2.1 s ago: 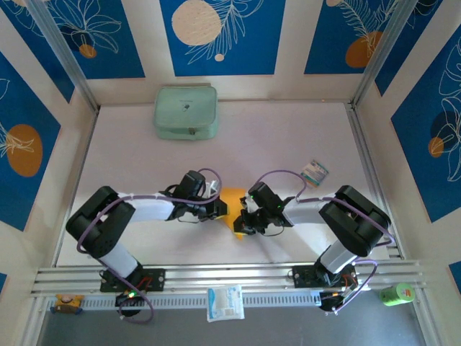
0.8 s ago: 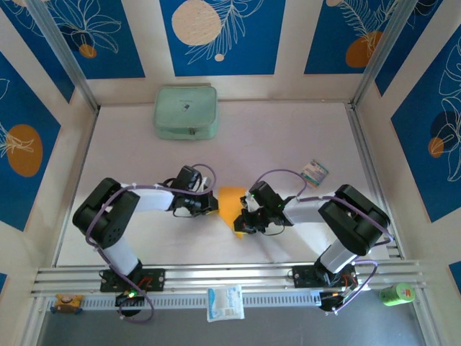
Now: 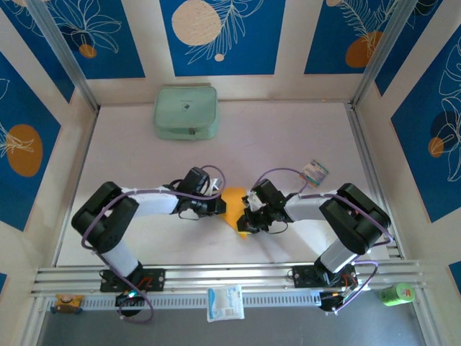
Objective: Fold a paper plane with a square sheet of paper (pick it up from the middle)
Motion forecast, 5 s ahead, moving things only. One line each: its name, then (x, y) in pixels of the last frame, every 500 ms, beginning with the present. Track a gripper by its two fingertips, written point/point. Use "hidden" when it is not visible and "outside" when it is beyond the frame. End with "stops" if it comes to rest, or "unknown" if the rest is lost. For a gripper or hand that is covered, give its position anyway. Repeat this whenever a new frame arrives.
robot's left gripper: (226, 211)/(226, 211) (226, 214)/(226, 214) (226, 214)/(226, 214) (226, 214)/(226, 214) (225, 214)/(226, 214) (225, 214)/(226, 214) (225, 214)/(225, 214) (222, 214)/(223, 214) (216, 211)/(221, 209) (210, 207)/(216, 205) (212, 209)/(218, 206)
robot's right gripper: (238, 230)/(238, 230) (231, 220)/(231, 220) (237, 229)/(238, 229) (229, 221)/(229, 221) (240, 233)/(240, 234) (244, 226)/(245, 227) (244, 235)/(244, 235) (244, 221)/(248, 222) (242, 214)/(249, 217) (238, 213)/(243, 214) (240, 211)/(242, 212)

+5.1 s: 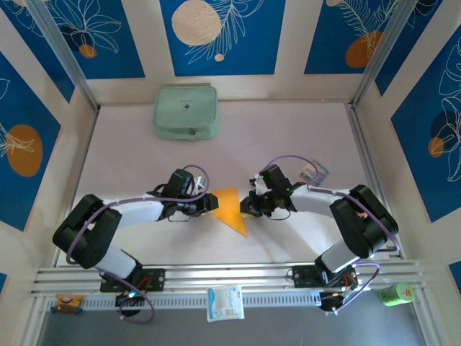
robot's left gripper: (212, 208)/(219, 206) (211, 208)/(219, 203) (214, 208)/(221, 204) (220, 203)/(221, 202) (217, 198)/(217, 198) (219, 197)/(222, 195) stops
robot's right gripper: (240, 211)/(242, 211) (243, 211)/(244, 211) (243, 210)/(244, 210) (243, 209)/(247, 211) (247, 206)/(257, 208) (238, 222)/(246, 215) (236, 221)/(243, 212) (236, 216)/(241, 211) (237, 216)/(240, 212) stops

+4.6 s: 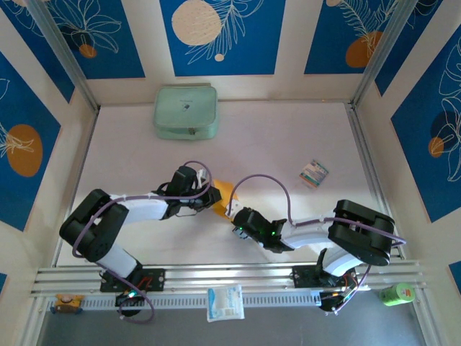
robot's left gripper: (222, 198)/(222, 197) (221, 198)/(223, 197) (213, 195)/(221, 190) (211, 196)/(219, 192) (219, 197)/(219, 197) (227, 198)/(228, 198) (228, 199)/(228, 199) (228, 200)/(228, 200) (229, 201)/(230, 200) stops

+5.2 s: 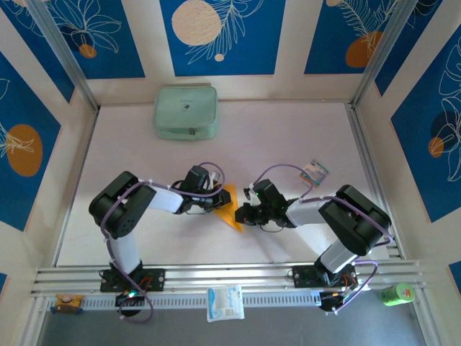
robot's right gripper: (235, 218)/(235, 218) (235, 219)/(237, 219) (236, 217)/(240, 218) (235, 213)/(236, 214) (236, 220)/(237, 220) (238, 223)/(239, 223) (239, 225)/(240, 226) (238, 227)/(240, 227) (240, 229)/(242, 229) stops

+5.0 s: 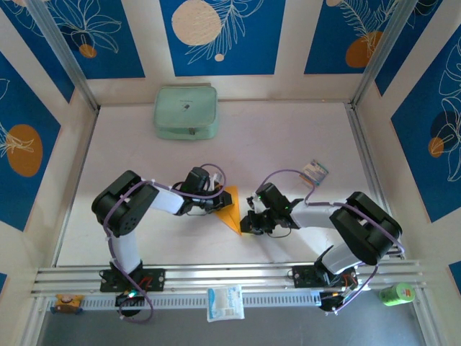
robot's right gripper: (241, 230)/(242, 231) (242, 232)/(243, 232) (240, 219)/(241, 219) (231, 219)/(232, 219) (235, 225)/(235, 225) (240, 231)/(240, 231) (242, 235)/(242, 235) (239, 221)/(239, 221) (232, 218)/(232, 218) (234, 221)/(234, 221) (235, 221)/(235, 221)

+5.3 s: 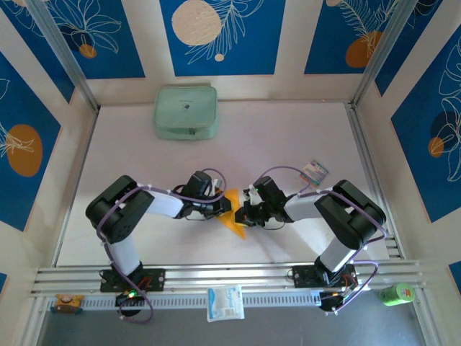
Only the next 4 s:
robot's left gripper: (232, 209)/(232, 209) (227, 203)/(227, 203) (221, 193)/(221, 193) (216, 189)/(216, 188) (213, 184)/(213, 184) (226, 201)/(227, 201) stops
robot's right gripper: (235, 222)/(235, 222) (235, 222)/(235, 222) (235, 222)/(235, 222) (235, 222)/(235, 222) (235, 222)/(235, 222) (235, 222)/(236, 222) (228, 211)/(228, 211) (234, 221)/(234, 221) (242, 230)/(242, 230)

